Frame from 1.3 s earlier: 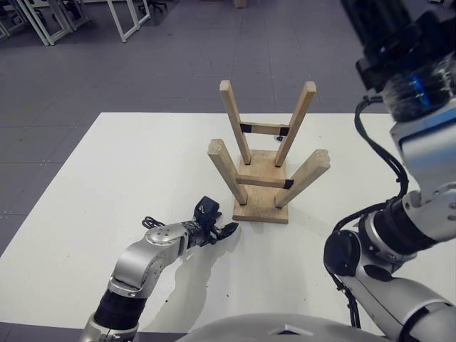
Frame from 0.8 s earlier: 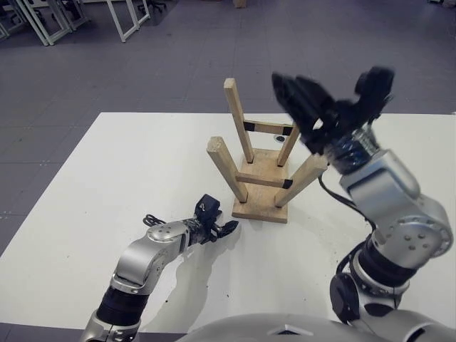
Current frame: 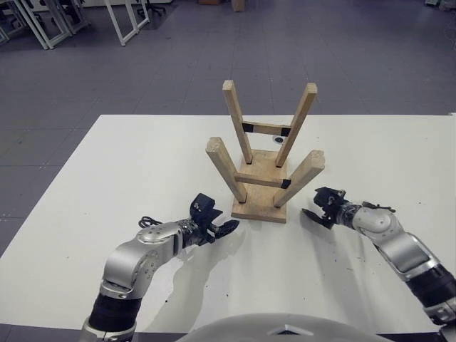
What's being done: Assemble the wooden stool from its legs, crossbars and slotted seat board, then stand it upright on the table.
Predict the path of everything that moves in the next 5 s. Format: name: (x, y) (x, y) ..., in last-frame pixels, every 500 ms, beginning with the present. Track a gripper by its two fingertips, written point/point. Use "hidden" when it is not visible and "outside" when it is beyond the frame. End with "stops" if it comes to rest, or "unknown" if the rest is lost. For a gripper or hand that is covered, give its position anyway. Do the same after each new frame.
wooden stool: (264, 158) (248, 152) (245, 150) (253, 153) (262, 172) (265, 184) (264, 198) (263, 206) (263, 203) stops
left gripper: (239, 222)/(222, 212) (238, 202)/(223, 187) (258, 182)/(237, 165) (257, 174)/(244, 161) (239, 192)/(235, 179) (229, 202)/(229, 187) (225, 187)/(224, 177) (213, 191)/(210, 177) (196, 213)/(190, 189) (197, 236)/(192, 202) (212, 243)/(207, 213)
right gripper: (301, 209)/(315, 190) (272, 214)/(284, 193) (275, 218)/(288, 199) (308, 196)/(323, 180) (325, 190)/(333, 168) (320, 197)/(325, 177) (312, 181)/(316, 179) (322, 193)/(325, 190) (340, 236)/(344, 214) (339, 274)/(341, 234) (316, 261)/(319, 227)

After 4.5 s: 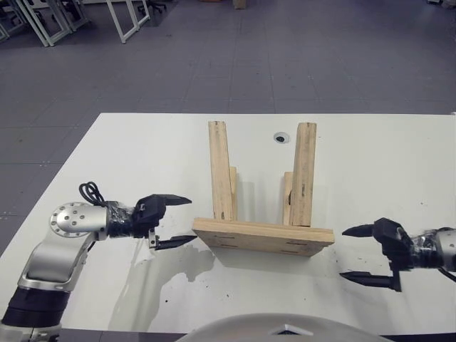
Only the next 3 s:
wooden stool: (263, 201) (263, 201) (264, 198) (266, 190) (268, 178) (265, 174) (257, 175)
left gripper: (197, 236)/(192, 202) (212, 243)/(207, 213) (220, 238)/(215, 214) (218, 216)/(213, 202) (222, 163)/(217, 166) (225, 134)/(216, 150) (204, 126)/(199, 147)
right gripper: (339, 274)/(341, 234) (316, 261)/(319, 227) (307, 242)/(310, 216) (316, 216)/(320, 201) (326, 169)/(329, 172) (329, 138)/(336, 164) (347, 135)/(341, 171)

